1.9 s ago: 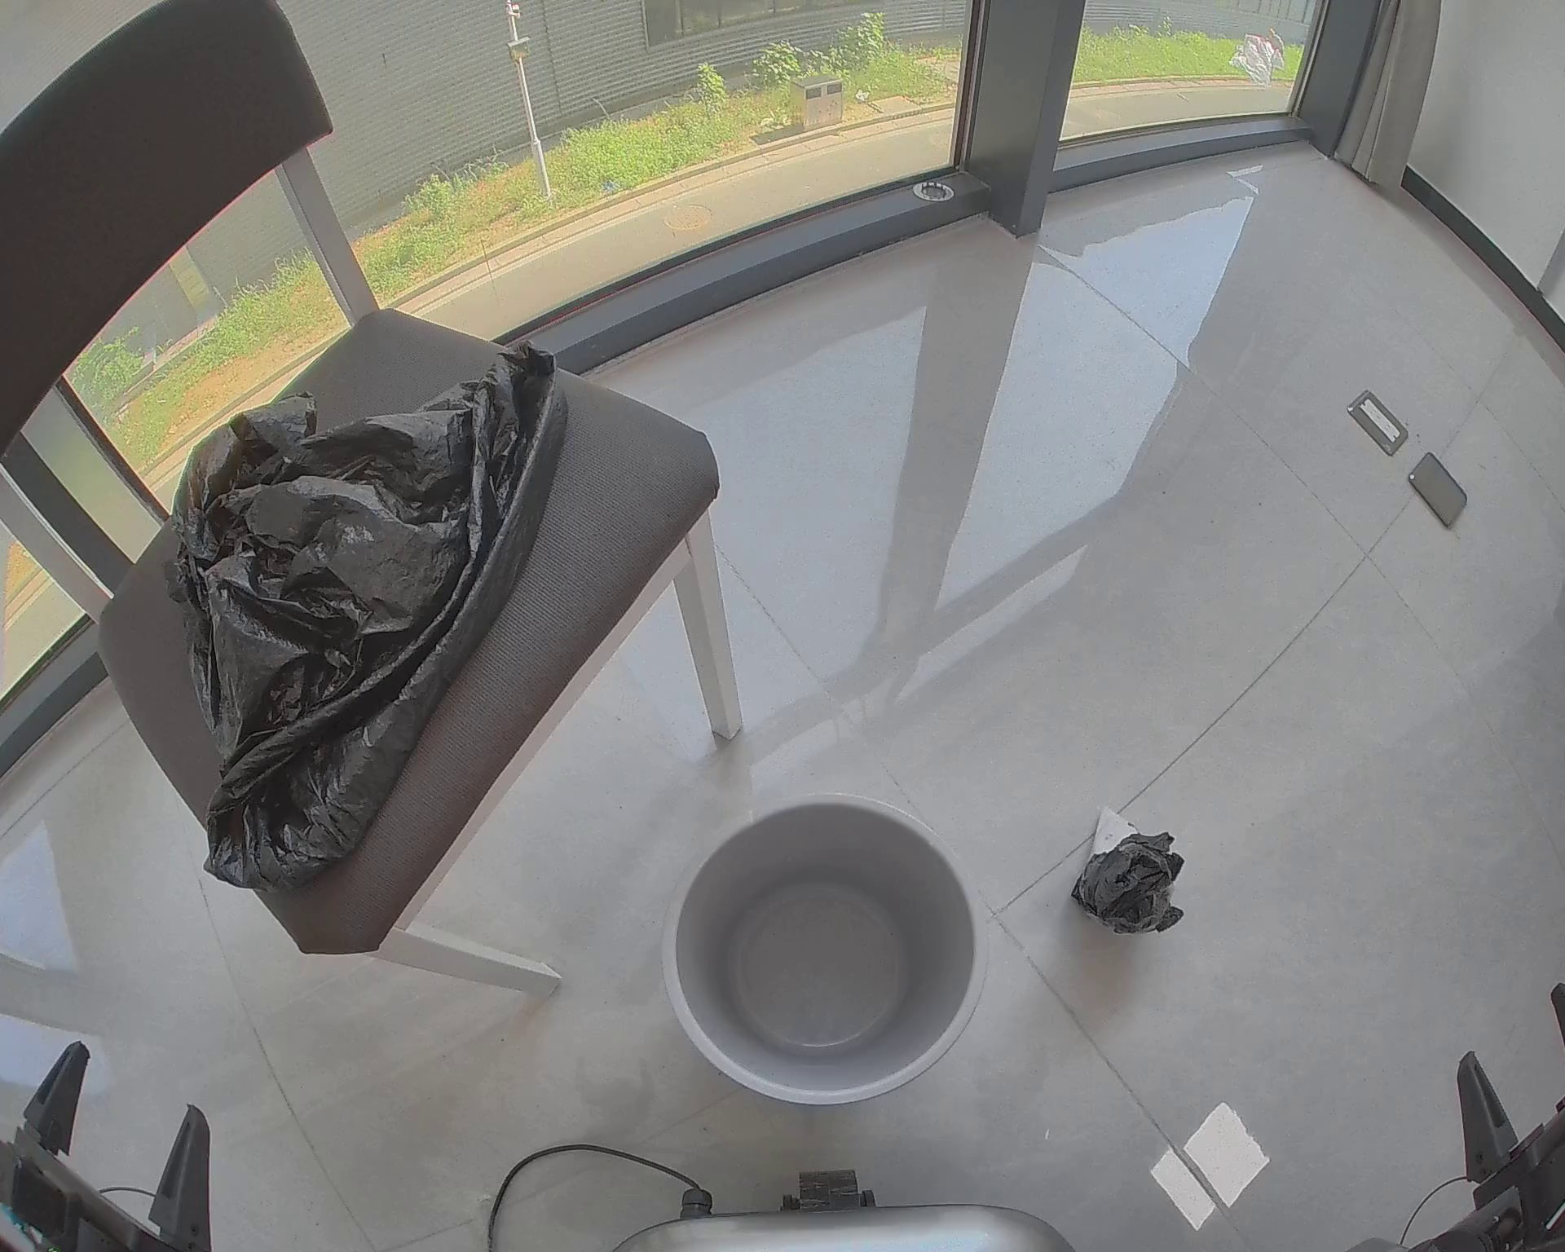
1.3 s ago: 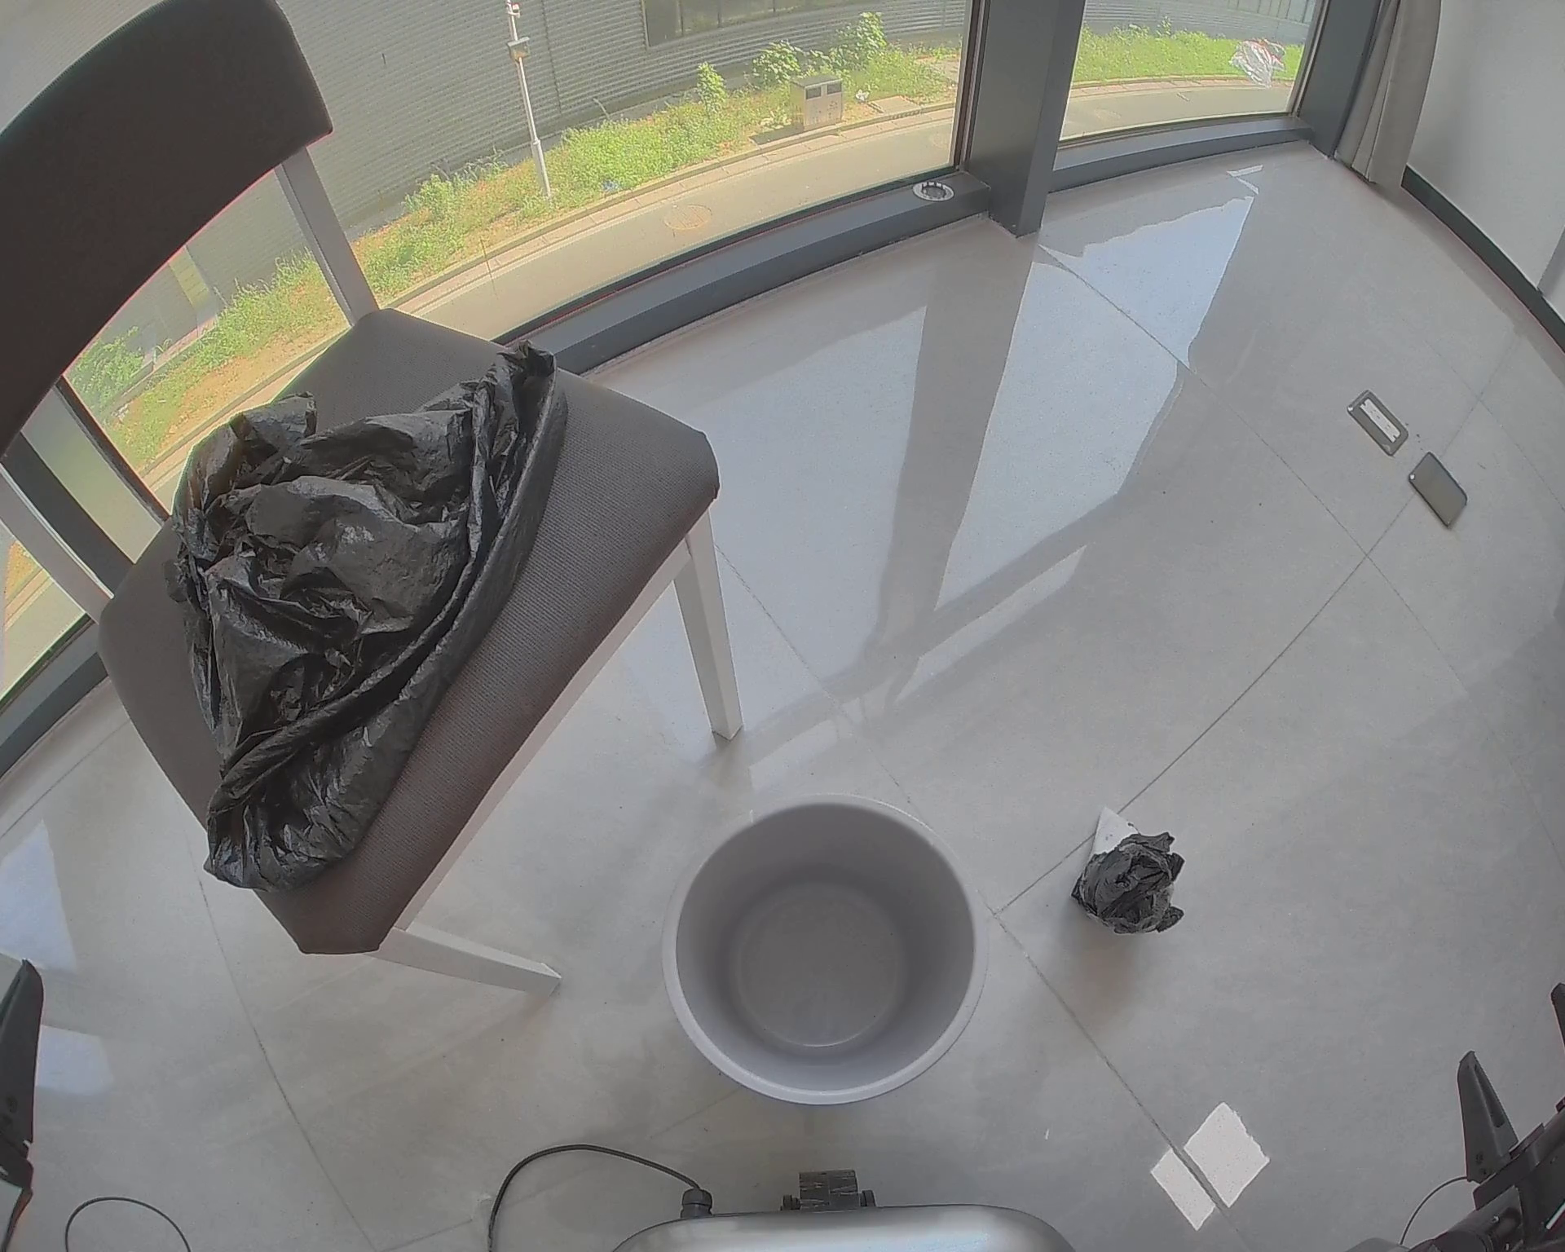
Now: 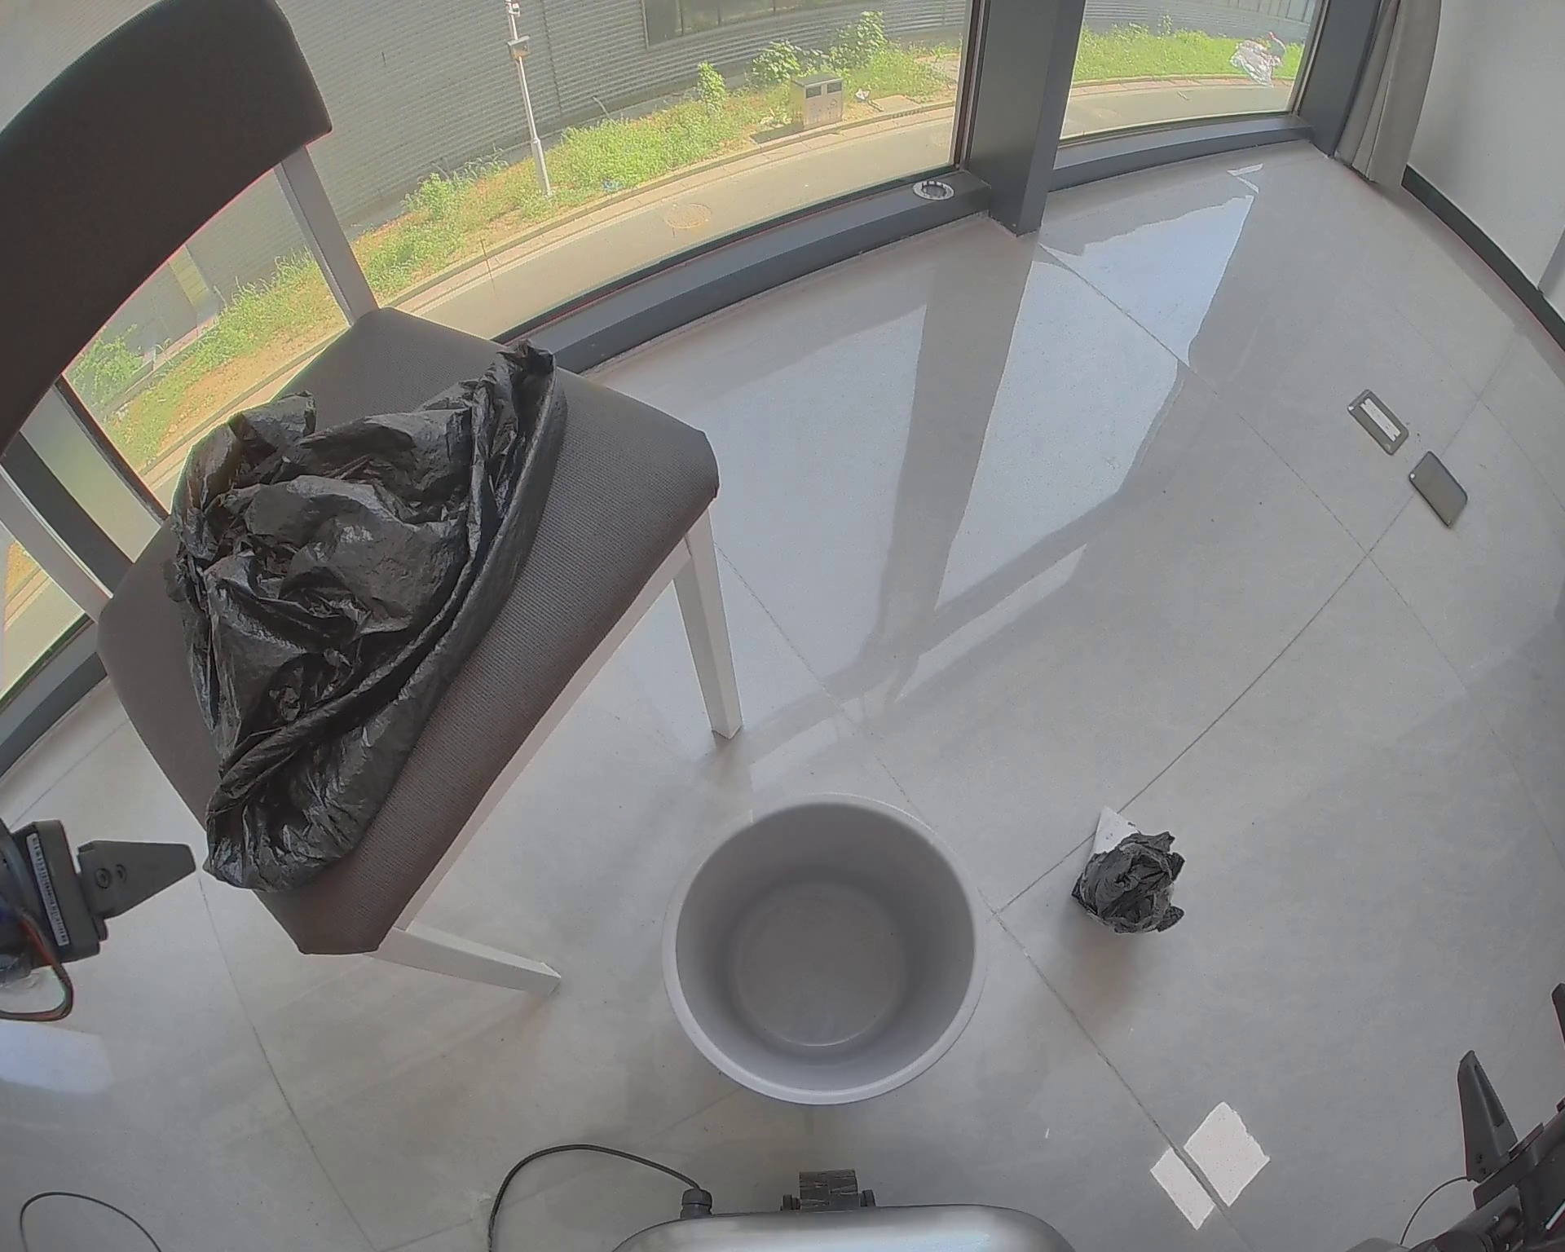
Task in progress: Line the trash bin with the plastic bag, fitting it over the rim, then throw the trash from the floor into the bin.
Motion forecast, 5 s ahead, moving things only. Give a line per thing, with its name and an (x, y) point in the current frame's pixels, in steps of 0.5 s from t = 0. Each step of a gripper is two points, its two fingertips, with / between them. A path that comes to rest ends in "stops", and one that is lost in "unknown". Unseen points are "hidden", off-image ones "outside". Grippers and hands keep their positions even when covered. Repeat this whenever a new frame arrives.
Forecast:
black plastic bag: (350, 594) (350, 594) (350, 594) (350, 594) (349, 596) (349, 597) (352, 587) (350, 599) (359, 582) (421, 577) (560, 719)
robot's left gripper: (99, 894)/(194, 866) (184, 853)/(289, 814) (201, 846)/(301, 790) (194, 856)/(286, 792) (219, 852)/(311, 785) (262, 822)/(268, 818) (262, 793)/(268, 790) (243, 772)/(249, 775) (235, 692)/(242, 698) (313, 557)/(320, 566) (452, 671)/(461, 687)
robot's right gripper: (1472, 1052)/(1556, 993) (1473, 1052)/(1556, 993) (1472, 1052)/(1556, 993) (1472, 1052)/(1556, 992) (1472, 1052)/(1556, 993) (1473, 1052)/(1556, 993) (1470, 1055)/(1554, 992) (1459, 1068)/(1550, 990) (1521, 1003)/outside (1447, 1004)/(1500, 932) (1366, 950)/(1420, 894)

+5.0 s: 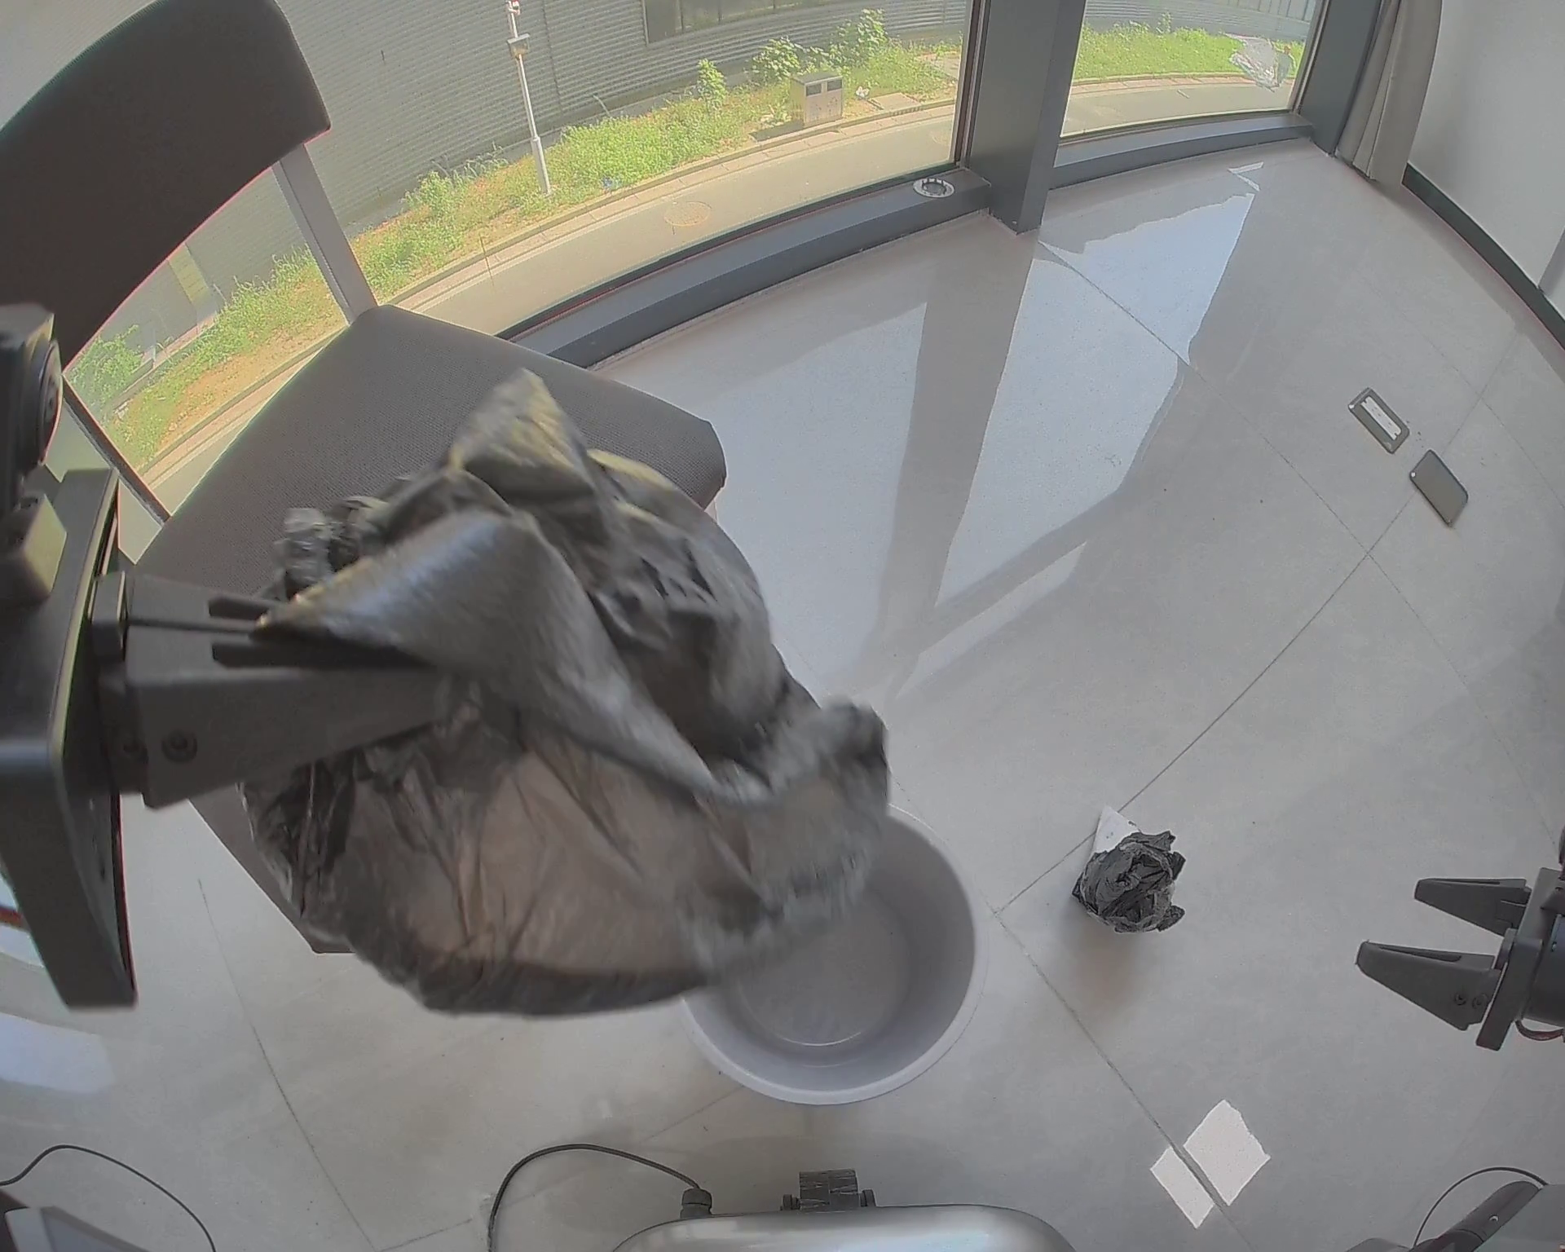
black plastic bag: (560, 719) (637, 686) (688, 640) (748, 591) (787, 527) (785, 510) (783, 492) (782, 481) (794, 526) (821, 792) (811, 901)
robot's left gripper: (452, 671)/(461, 687) (591, 600)/(602, 615) (696, 493)/(711, 504) (764, 329)/(782, 333) (820, 314)/(840, 318) (827, 262)/(846, 265) (834, 246)/(854, 248) (845, 244)/(865, 246) (832, 269)/(852, 271) (820, 648)/(837, 658) (802, 924)/(814, 933)
robot's right gripper: (1366, 950)/(1420, 894) (1293, 997)/(1341, 922) (1222, 954)/(1271, 858) (1144, 939)/(1195, 828) (1042, 878)/(1098, 768) (938, 828)/(1011, 733) (914, 812)/(996, 724) (887, 800)/(949, 733) (935, 809)/(939, 805) (984, 1028)/(987, 1023) (953, 1050)/(957, 1046)

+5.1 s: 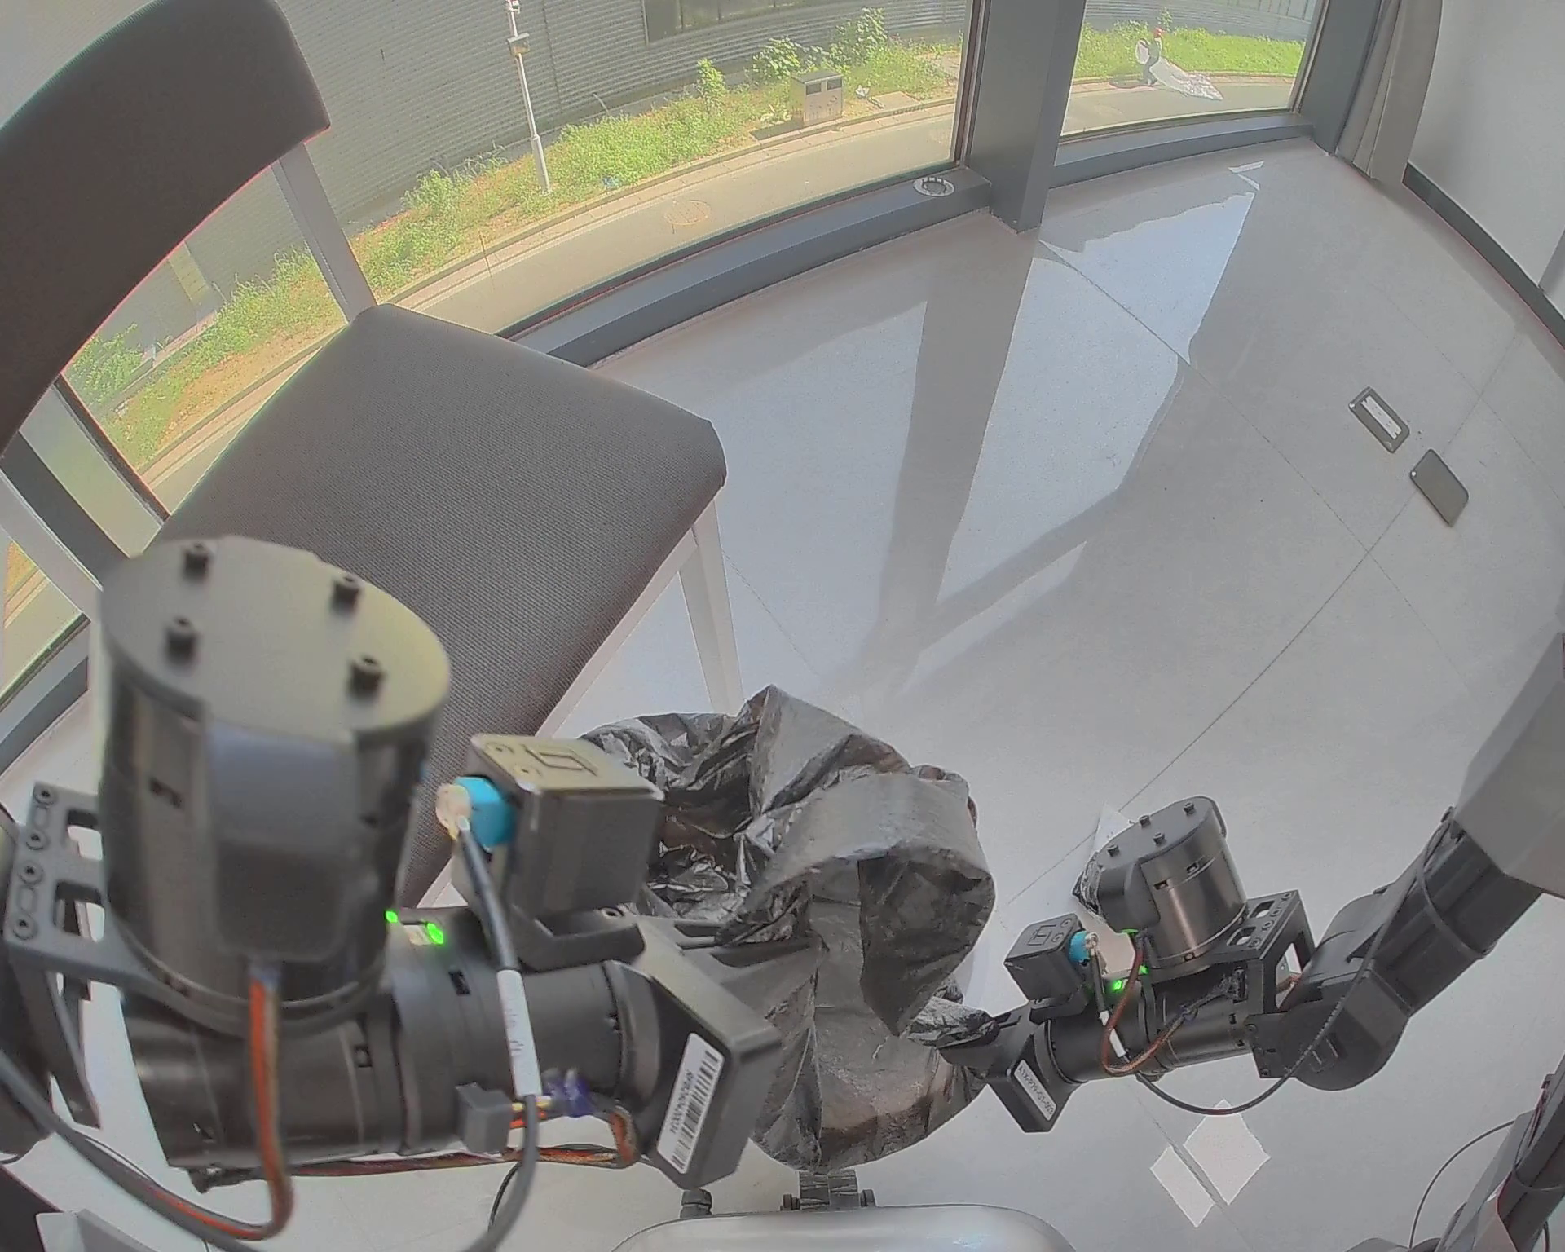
black plastic bag: (807, 912) (857, 956) (909, 978) (922, 942) (886, 892) (869, 873) (839, 864) (816, 864) (867, 855) (847, 890) (828, 925)
robot's left gripper: (806, 952)/(817, 960) (845, 947)/(855, 952) (819, 927)/(828, 930) (837, 887)/(845, 889) (689, 837)/(697, 838) (677, 871)/(685, 872) (602, 847)/(609, 848) (570, 855)/(578, 856) (673, 851)/(681, 852) (650, 947)/(658, 949) (613, 940)/(621, 942)
robot's right gripper: (947, 1052)/(950, 1048) (988, 1082)/(991, 1078) (1044, 1099)/(1047, 1095) (1082, 1078)/(1085, 1074) (1035, 928)/(1039, 925) (1034, 872)/(1037, 870) (1044, 865)/(1048, 863) (1031, 869)/(1035, 866) (1081, 855)/(1085, 853) (1058, 904)/(1061, 901) (1028, 918)/(1063, 893)

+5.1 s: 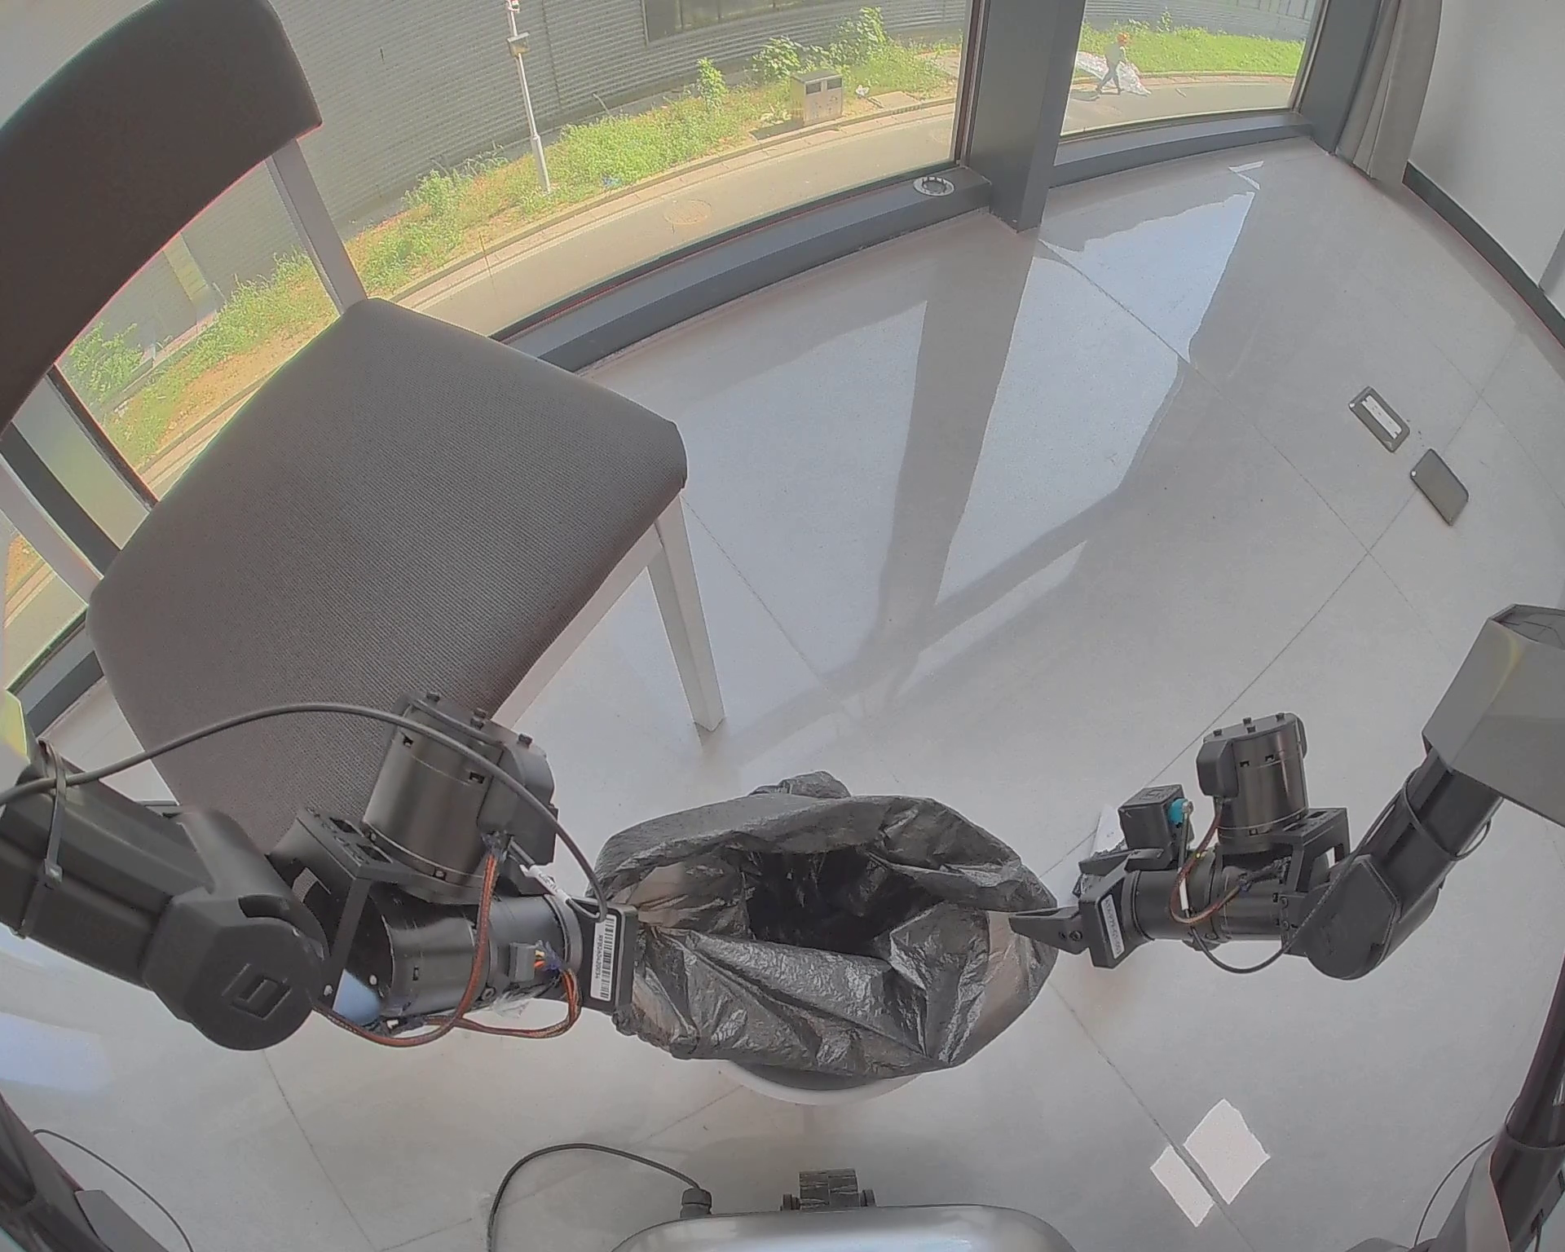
black plastic bag: (824, 932) (838, 892) (841, 861) (836, 865) (831, 869) (826, 875) (821, 884) (817, 890) stops
robot's left gripper: (614, 933)/(622, 935) (661, 827)/(669, 828) (660, 763)/(668, 763) (604, 802)/(611, 802) (550, 805)/(635, 806) (514, 826)/(657, 838) (449, 817)/(598, 850) (444, 793)/(593, 827) (424, 711)/(576, 734) (425, 650)/(579, 663) (425, 642)/(578, 652)
robot's right gripper: (1016, 920)/(1082, 874) (1026, 848)/(1110, 793) (1038, 835)/(1124, 774) (1028, 831)/(1115, 766) (1023, 827)/(1110, 758) (978, 880)/(1064, 788) (854, 975)/(935, 860) (808, 1006)/(884, 895) (809, 961)/(884, 855) (820, 945)/(893, 843) (838, 924)/(842, 918)

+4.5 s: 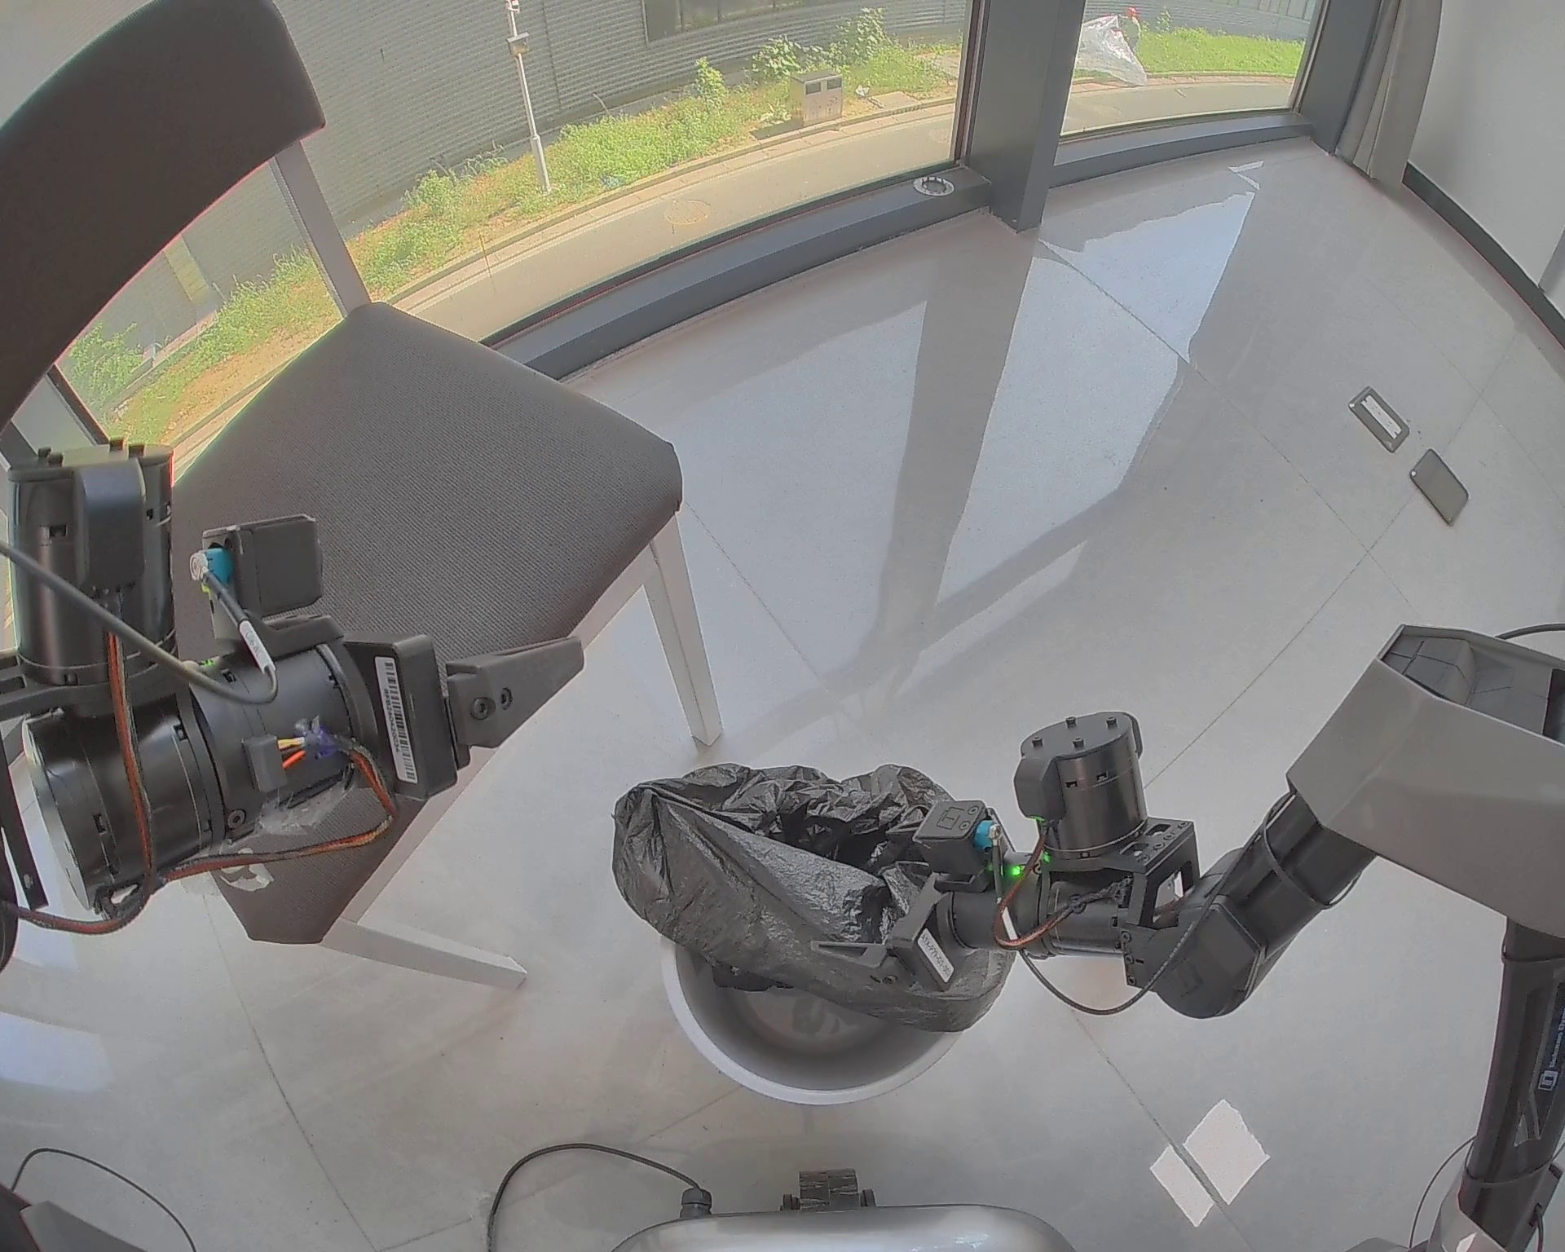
black plastic bag: (817, 890) (811, 896) (805, 901) (800, 907) (798, 908) (796, 909) (795, 910) (793, 914) (789, 932) (782, 956) (796, 956)
robot's left gripper: (425, 650)/(579, 663) (425, 642)/(578, 652) (425, 640)/(578, 650) (424, 637)/(577, 646) (428, 634)/(580, 642) (427, 639)/(579, 647) (430, 626)/(582, 631) (430, 608)/(580, 608) stops
robot's right gripper: (820, 945)/(893, 843) (838, 924)/(842, 918) (794, 997)/(797, 992) (751, 1045)/(754, 1038) (730, 1061)/(732, 1054) (705, 1049)/(773, 907) (693, 1066)/(754, 942) (725, 1018)/(729, 1011) (686, 1054)/(688, 1047) (628, 1149)/(630, 1142) (687, 1074)/(690, 1066)

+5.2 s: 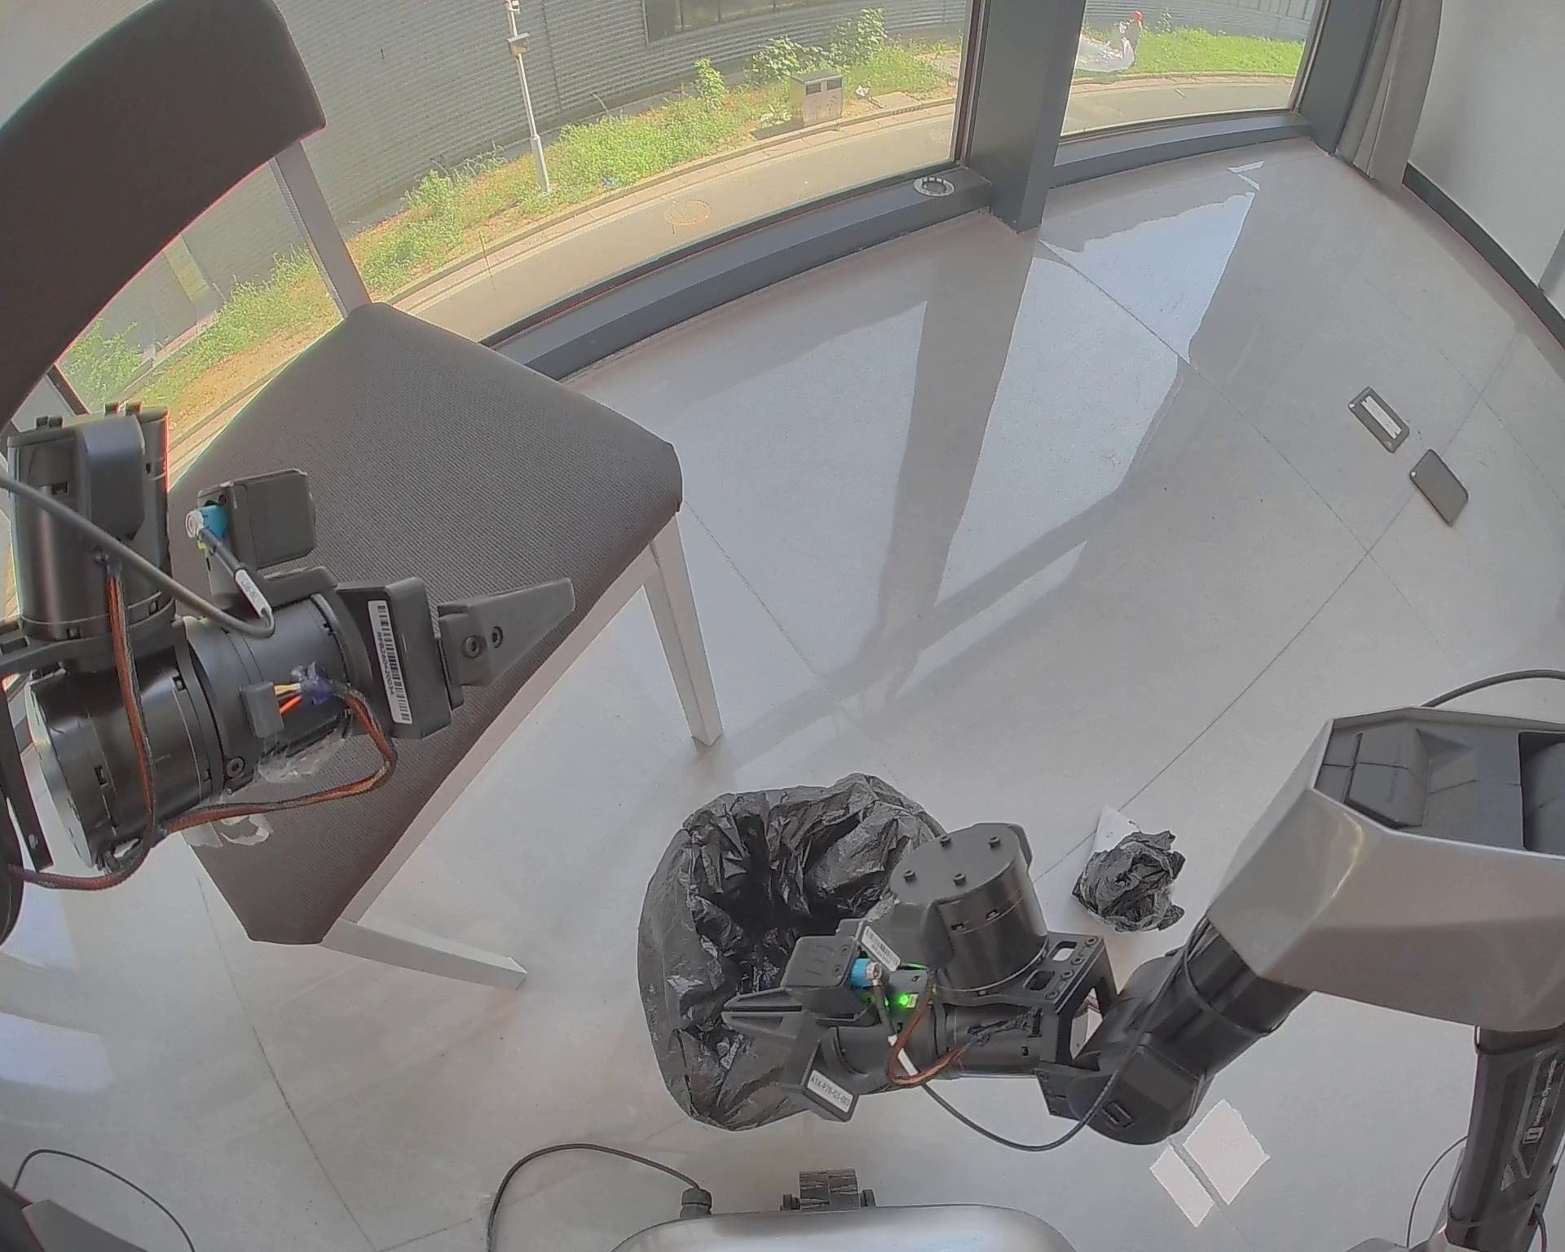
robot's left gripper: (419, 605)/(570, 605) (419, 605)/(569, 605) (424, 604)/(575, 604) (472, 647)/(628, 657) (643, 796)/(811, 849) (758, 918)/(908, 980) (788, 948)/(923, 997) (812, 943)/(943, 990) (828, 945)/(952, 988) (884, 975)/(890, 977) (936, 969)/(942, 971)
robot's right gripper: (730, 1021)/(733, 1014) (775, 1004)/(801, 950) (843, 969)/(927, 855) (930, 903)/(1024, 804) (1035, 863)/(1137, 774) (1120, 800)/(1231, 714) (1167, 772)/(1278, 689) (1182, 764)/(1292, 681) (1198, 769)/(1306, 684) (1208, 754)/(1315, 669) (1217, 750)/(1323, 667)

